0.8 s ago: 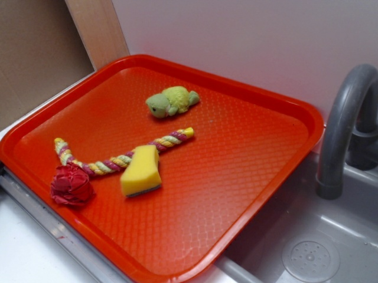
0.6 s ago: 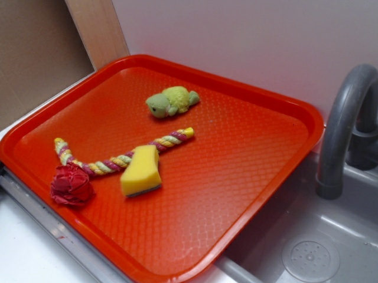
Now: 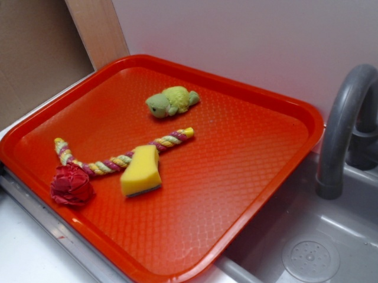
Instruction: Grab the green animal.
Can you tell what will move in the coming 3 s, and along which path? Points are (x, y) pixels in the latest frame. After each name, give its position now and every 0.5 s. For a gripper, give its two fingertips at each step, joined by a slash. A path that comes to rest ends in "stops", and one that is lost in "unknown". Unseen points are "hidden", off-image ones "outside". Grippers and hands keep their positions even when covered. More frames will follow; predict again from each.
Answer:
green plush turtle: (172, 102) (172, 102) (172, 102) (172, 103) (155, 98) (119, 76) (63, 28)
black robot gripper: outside (129, 45)/(108, 29) (156, 73)/(136, 56) (177, 115)/(158, 95) (161, 119)/(145, 100) (125, 98)/(113, 82) (72, 51)/(60, 36)

